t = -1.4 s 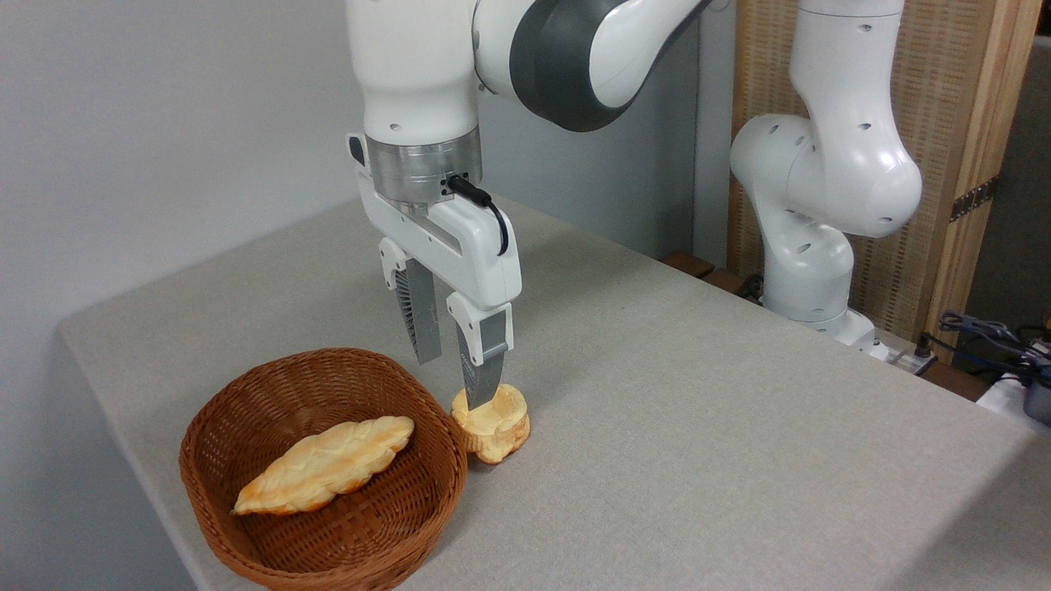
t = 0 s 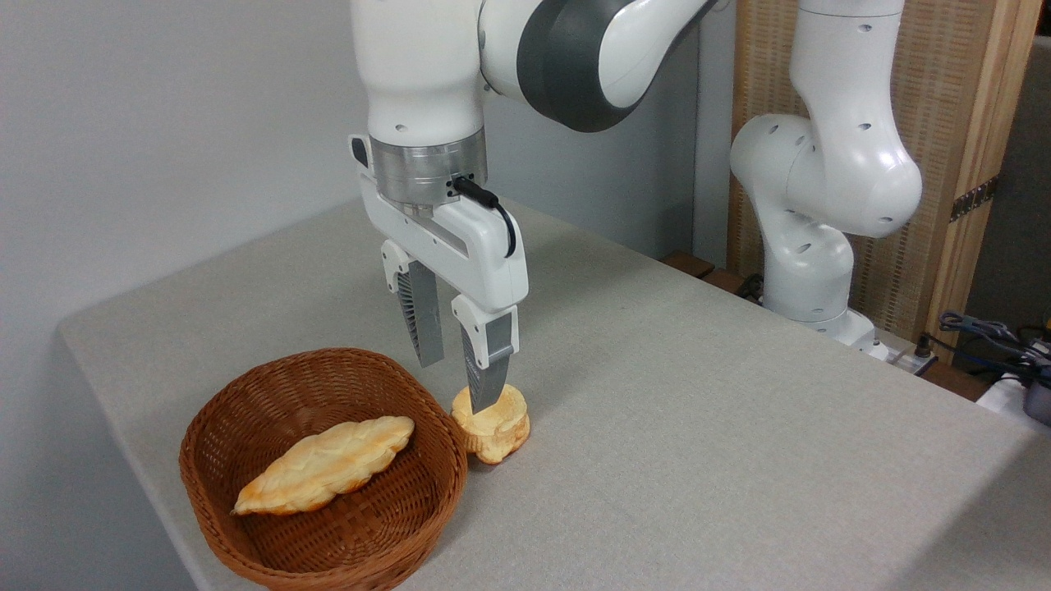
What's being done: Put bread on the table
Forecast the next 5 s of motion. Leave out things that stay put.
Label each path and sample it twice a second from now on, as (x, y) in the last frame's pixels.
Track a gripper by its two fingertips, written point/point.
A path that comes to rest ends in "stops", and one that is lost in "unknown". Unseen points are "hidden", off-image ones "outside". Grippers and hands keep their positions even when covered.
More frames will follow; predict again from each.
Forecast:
long braided bread: (325, 465) (325, 465) (325, 465) (325, 465) (323, 463) (314, 455) (307, 448) (306, 451) (316, 441) (421, 391) (505, 345)
robot gripper: (432, 363)/(484, 409) (432, 363)/(484, 409) (402, 373)/(461, 417) (338, 409)/(410, 446) (305, 445)/(379, 476) (296, 450)/(363, 485) (290, 445)/(352, 483) (300, 449)/(334, 472) (313, 429)/(346, 451) (419, 379)/(451, 401) (509, 340)/(534, 358)

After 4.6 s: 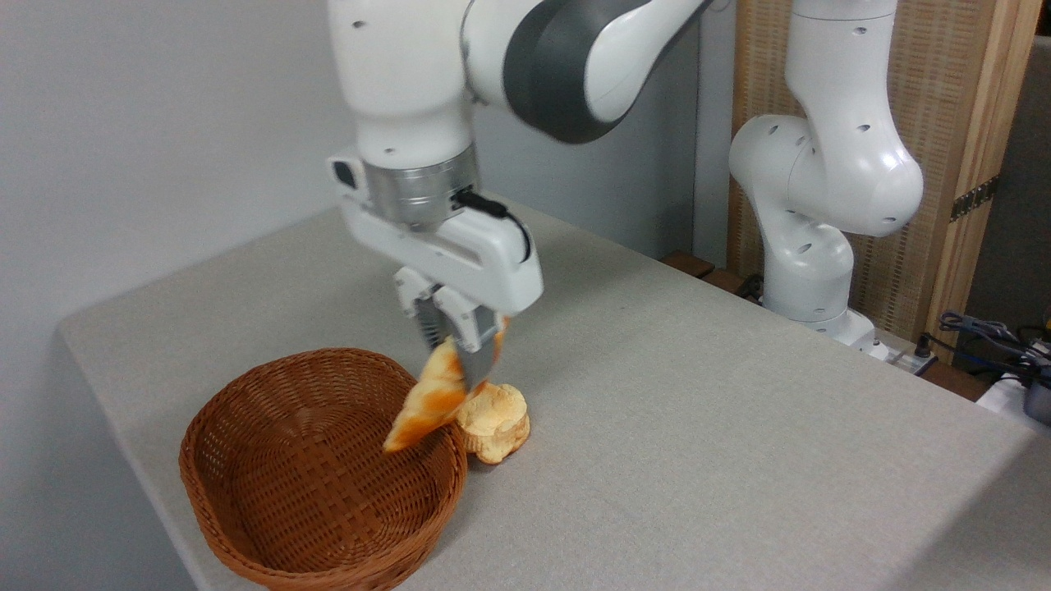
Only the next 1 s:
long braided bread: (447, 379) (519, 337) (529, 341)
robot gripper: (445, 368)/(476, 389) (525, 333)/(549, 350) (534, 343)/(558, 360)

